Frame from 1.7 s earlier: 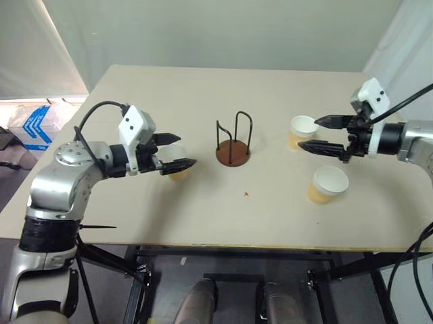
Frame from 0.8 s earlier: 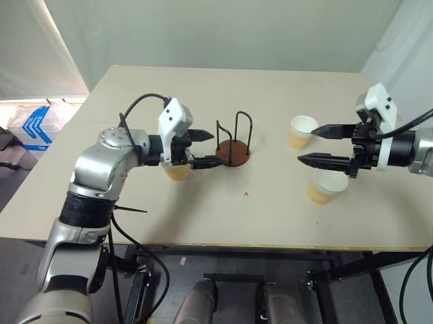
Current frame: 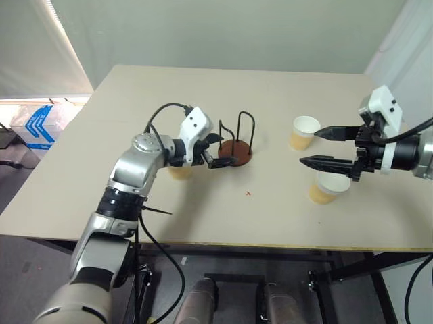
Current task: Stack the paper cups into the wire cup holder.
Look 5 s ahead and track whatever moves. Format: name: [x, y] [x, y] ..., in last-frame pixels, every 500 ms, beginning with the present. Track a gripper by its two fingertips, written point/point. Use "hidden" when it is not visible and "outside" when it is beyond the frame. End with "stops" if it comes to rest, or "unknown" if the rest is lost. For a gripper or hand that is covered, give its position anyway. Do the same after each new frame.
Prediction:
wire cup holder with wooden base: [236, 144] [240, 143] [243, 143] [250, 148] [255, 165] [260, 183] [258, 186] [254, 185] [253, 185] stops
tan and white paper cup: [304, 133] [306, 133] [308, 133] [309, 133] [309, 133] [309, 133] [305, 132] [300, 131] [298, 131] [298, 131] [287, 115]
tan and white paper cup: [178, 161] [179, 161] [181, 161] [181, 161] [181, 161] [181, 161] [177, 163] [173, 164] [172, 165] stops
left gripper: [224, 138]/[238, 159] [234, 138]/[243, 151] [244, 137]/[248, 142] [248, 142]/[250, 148] [243, 157]/[243, 174] [237, 172]/[236, 200] [229, 143]/[232, 173] [217, 131]/[222, 162] [208, 135]/[214, 165] [205, 136]/[212, 165] [192, 117]/[201, 147]
right gripper: [314, 134]/[299, 160] [312, 135]/[298, 162] [311, 137]/[296, 163] [322, 135]/[307, 163] [339, 132]/[323, 162] [357, 128]/[340, 161] [341, 115]/[325, 147] [313, 111]/[302, 138] [300, 119]/[295, 141] [295, 130]/[293, 140] [286, 121]/[283, 128]

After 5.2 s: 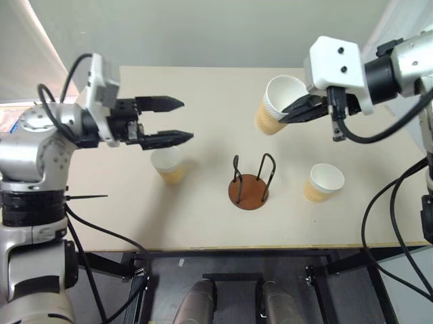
wire cup holder with wooden base: [249, 184] [249, 184] [249, 184] [249, 184] [249, 184] [249, 184] [251, 184] [253, 184] [257, 185] [261, 189] [261, 190]
tan and white paper cup: [280, 105] [257, 143] [251, 177] [251, 177] [251, 177] [251, 177] [254, 177] [256, 178] [260, 179] [265, 183] [266, 184]
tan and white paper cup: [168, 165] [168, 165] [168, 165] [168, 165] [168, 165] [169, 162] [191, 141] [237, 128] [262, 146] [268, 167] [268, 177]
tan and white paper cup: [323, 182] [322, 181] [322, 181] [322, 181] [322, 181] [322, 181] [324, 182] [325, 182] [329, 184] [335, 186] [336, 186]
left gripper: [184, 104]/[194, 135] [179, 100]/[187, 130] [184, 119]/[189, 152] [170, 138]/[172, 171] [166, 150]/[165, 180] [171, 161]/[171, 175] [191, 149]/[194, 152] [233, 134]/[236, 138] [258, 151]/[260, 155] [264, 174]/[264, 179] [283, 160]/[271, 180]
right gripper: [281, 111]/[278, 122] [260, 151]/[259, 159] [250, 159]/[256, 179] [260, 134]/[263, 165] [263, 131]/[265, 167] [269, 131]/[269, 168] [289, 134]/[287, 170] [301, 140]/[297, 175] [306, 143]/[300, 178] [341, 132]/[332, 168] [348, 133]/[340, 169]

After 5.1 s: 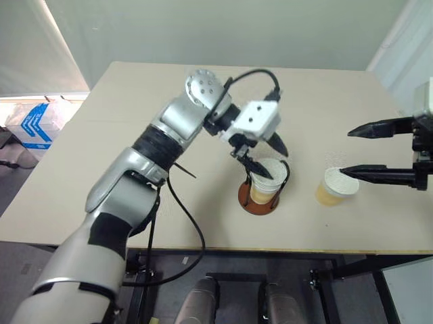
wire cup holder with wooden base: [261, 190] [261, 190] [260, 189] [259, 189] [257, 190] [255, 190] [254, 189] stops
tan and white paper cup: [266, 184] [266, 184] [265, 183] [264, 183] [262, 184] [260, 186] [258, 184] stops
tan and white paper cup: [267, 179] [267, 179] [266, 178] [264, 178] [263, 180] [261, 181] [259, 180] stops
tan and white paper cup: [336, 186] [336, 186] [334, 185] [334, 175] [326, 134] [279, 139] [269, 159] [259, 174] stops
left gripper: [288, 156]/[273, 179] [258, 109]/[256, 132] [239, 120]/[241, 141] [221, 135]/[224, 155] [200, 162]/[199, 184] [189, 158]/[188, 180] [187, 153]/[185, 176] [191, 154]/[191, 176] [185, 140]/[189, 160] [162, 117]/[176, 130] [148, 109]/[164, 122]
right gripper: [347, 134]/[339, 170] [329, 183]/[322, 212] [329, 185]/[324, 203] [330, 182]/[325, 186] [329, 143]/[322, 152] [283, 148]/[279, 159] [275, 169]/[273, 177] [248, 146]/[256, 178] [316, 103]/[300, 119] [329, 127]/[309, 138] [332, 124]/[312, 133]

